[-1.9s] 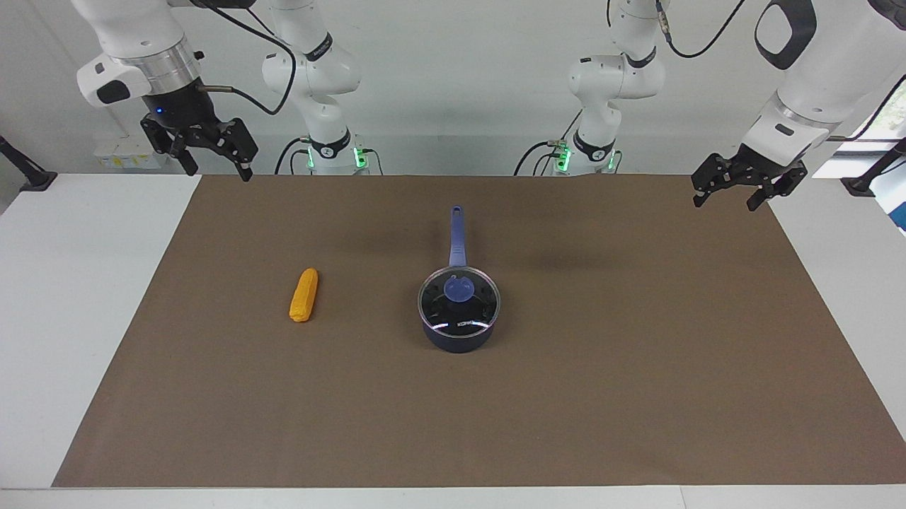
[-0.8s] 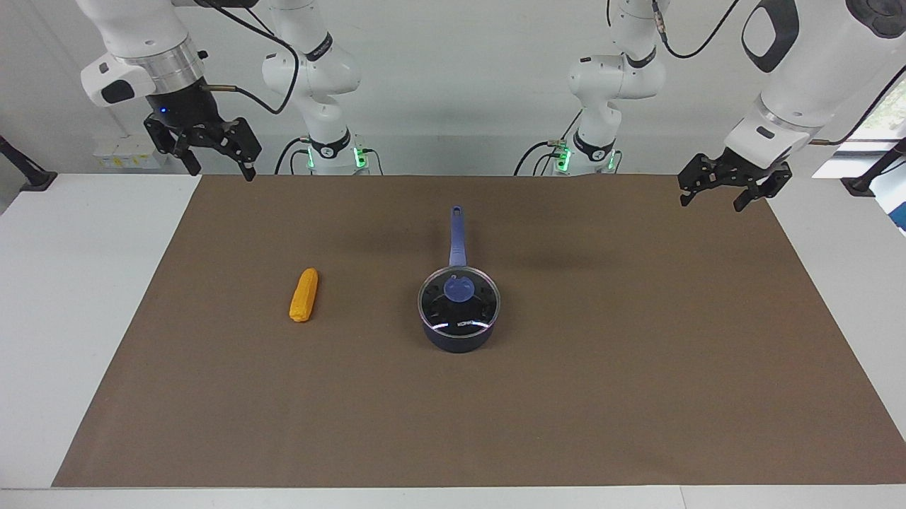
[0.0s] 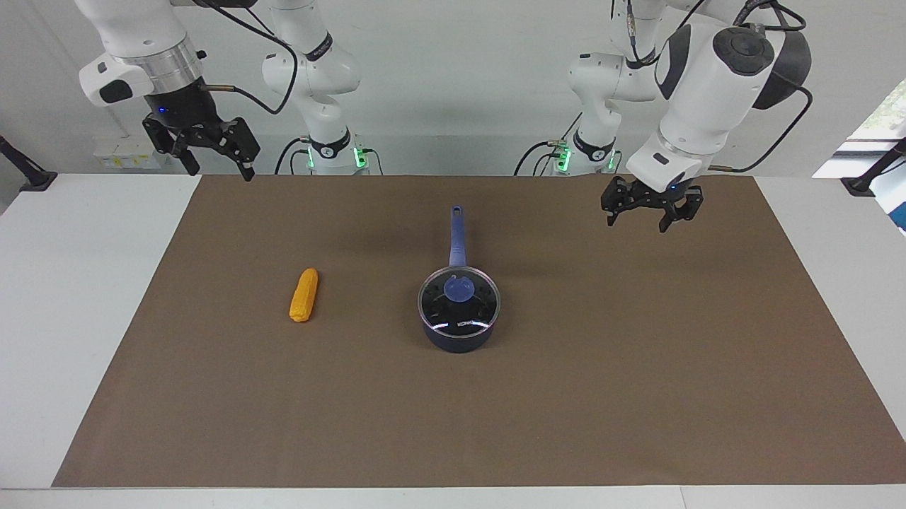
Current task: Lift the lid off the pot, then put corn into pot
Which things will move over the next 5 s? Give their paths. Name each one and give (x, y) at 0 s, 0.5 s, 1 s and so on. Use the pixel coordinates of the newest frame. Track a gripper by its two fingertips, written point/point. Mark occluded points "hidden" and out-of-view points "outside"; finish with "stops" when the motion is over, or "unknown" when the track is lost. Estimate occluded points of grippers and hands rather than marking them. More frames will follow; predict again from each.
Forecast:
robot's left gripper: (613, 223)/(661, 228) (559, 236)/(606, 243) (510, 257)/(554, 262) (470, 274)/(514, 275) (449, 282)/(492, 282) (438, 288)/(480, 290) (440, 290)/(482, 290) (436, 291)/(476, 287) (437, 293)/(476, 287) (444, 295)/(469, 291) (448, 291)/(474, 288)
robot's right gripper: (196, 171)/(247, 176) (196, 171)/(247, 176) (197, 171)/(248, 177) (201, 186)/(251, 191) (208, 195)/(256, 200) (230, 240)/(275, 245) (256, 277)/(298, 281) (274, 299)/(312, 304) (290, 301)/(324, 304) (304, 303)/(320, 305) (306, 304)/(320, 306)

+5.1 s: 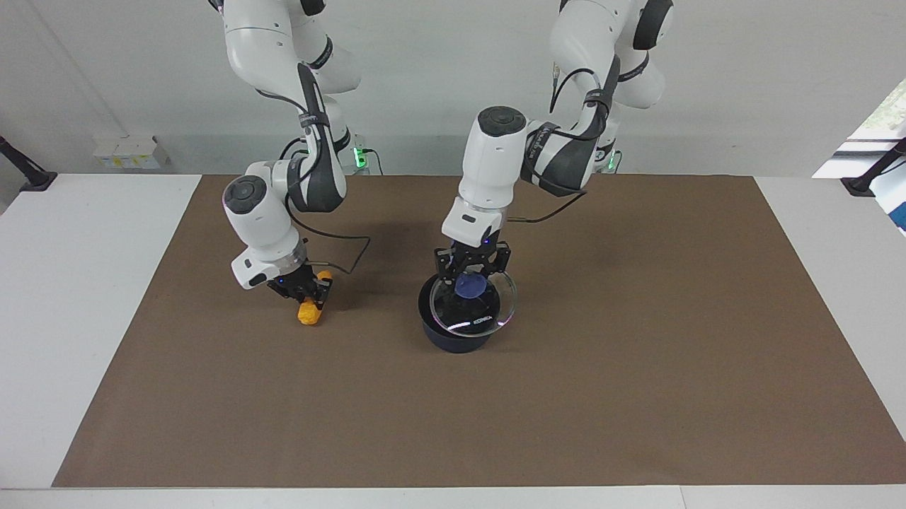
yellow corn cob: (314, 298) (320, 298) (386, 291) (439, 294) (451, 304) (452, 312) stops
glass lid with blue knob: (473, 301) (534, 322) (598, 325) (647, 316) (669, 294) stops
robot's left gripper: (453, 292)/(478, 288) (517, 316)/(541, 309) (585, 326)/(607, 318) (633, 315)/(654, 309) (658, 289)/(678, 285) (659, 278)/(681, 276) (667, 280)/(702, 278) (686, 267)/(726, 268) (685, 246)/(732, 248) (706, 208)/(756, 212) (706, 190)/(757, 194)
robot's right gripper: (306, 305)/(319, 307) (313, 304)/(328, 305) (381, 292)/(397, 294) (437, 297)/(452, 299) (441, 310)/(457, 311) (445, 314)/(462, 315) (433, 311)/(473, 314) (435, 304)/(476, 306) (377, 260)/(422, 264) (267, 205)/(314, 207) (205, 172)/(256, 173)

